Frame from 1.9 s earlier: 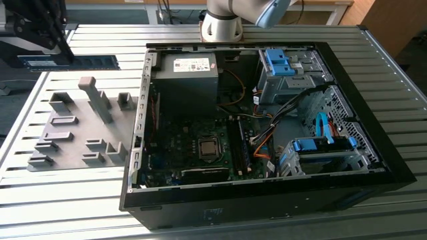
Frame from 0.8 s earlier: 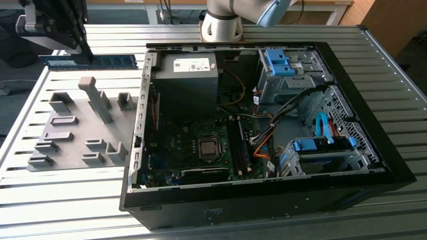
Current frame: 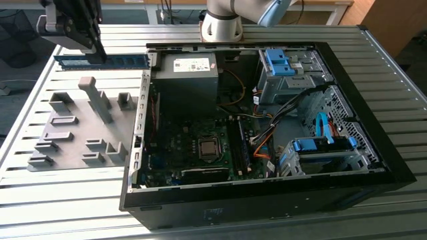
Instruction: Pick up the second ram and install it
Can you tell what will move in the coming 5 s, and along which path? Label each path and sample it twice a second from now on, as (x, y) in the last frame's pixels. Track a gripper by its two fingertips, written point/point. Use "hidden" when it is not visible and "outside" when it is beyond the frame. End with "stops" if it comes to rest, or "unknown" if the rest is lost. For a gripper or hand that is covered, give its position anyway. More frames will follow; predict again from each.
blue RAM stick: (102, 62) (111, 62) (121, 62) (134, 62) (146, 61) (159, 61) (171, 60) (183, 60) (197, 60) (211, 60) (226, 59)
gripper: (97, 69)/(97, 71) (106, 69)/(106, 71) (116, 68)/(116, 70) (128, 68)/(128, 70) (141, 67)/(141, 69) (154, 67)/(154, 69) (166, 66)/(166, 68) (178, 66)/(178, 68) (191, 65)/(191, 67) (206, 65)/(206, 66) (220, 64)/(220, 66)

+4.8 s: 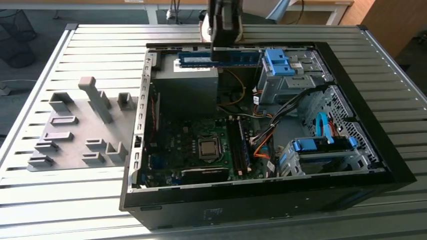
blue RAM stick: (220, 59) (234, 59) (241, 59) (242, 59) (242, 59) (242, 59) (242, 60) stops
gripper: (214, 64)/(214, 66) (229, 64)/(229, 65) (235, 63)/(235, 65) stops

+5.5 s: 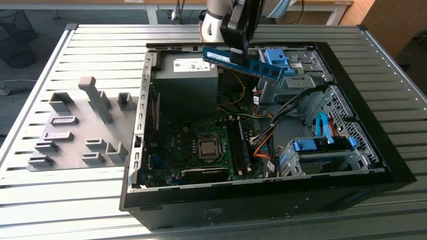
blue RAM stick: (242, 64) (242, 65) (242, 66) (242, 67) (242, 68) (242, 68) (241, 70) (241, 71) (240, 72) stops

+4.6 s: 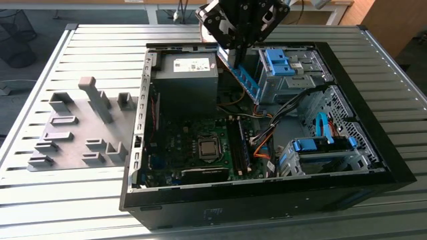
blue RAM stick: (239, 73) (238, 75) (237, 76) (236, 77) (235, 78) (235, 80) (236, 82) (236, 84) (237, 85) stops
gripper: (235, 71)/(233, 72) (234, 72)/(232, 72) (234, 72)/(232, 73) (234, 73)/(231, 73) (233, 73)/(231, 73) (234, 74)/(232, 74) (237, 75)/(235, 75) (236, 79)/(234, 79) stops

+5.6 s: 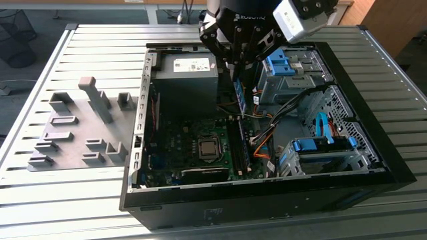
blue RAM stick: (237, 88) (236, 92) (236, 95) (236, 99) (236, 101) (236, 103) (236, 104) (235, 107) (235, 110) (234, 112) (235, 114)
gripper: (236, 84)/(234, 84) (236, 89)/(234, 89) (236, 93)/(234, 93) (235, 97)/(233, 97) (235, 98)/(233, 98) (235, 99)/(233, 99) (235, 100)/(233, 100) (234, 102)/(232, 102) (234, 105)/(232, 105) stops

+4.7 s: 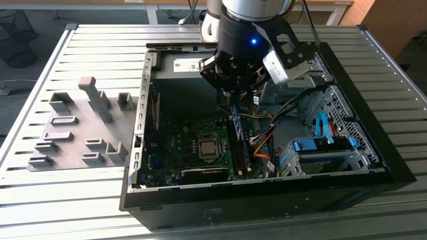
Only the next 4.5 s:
blue RAM stick: (234, 113) (235, 115) (236, 117) (237, 119) (236, 122) (236, 125) (236, 128) (236, 131) stops
gripper: (233, 107)/(231, 108) (233, 108)/(231, 108) (234, 110)/(232, 110) (236, 113)/(234, 113) (236, 116)/(234, 116) (236, 118)/(234, 118) (235, 121)/(233, 121) (235, 123)/(233, 124) stops

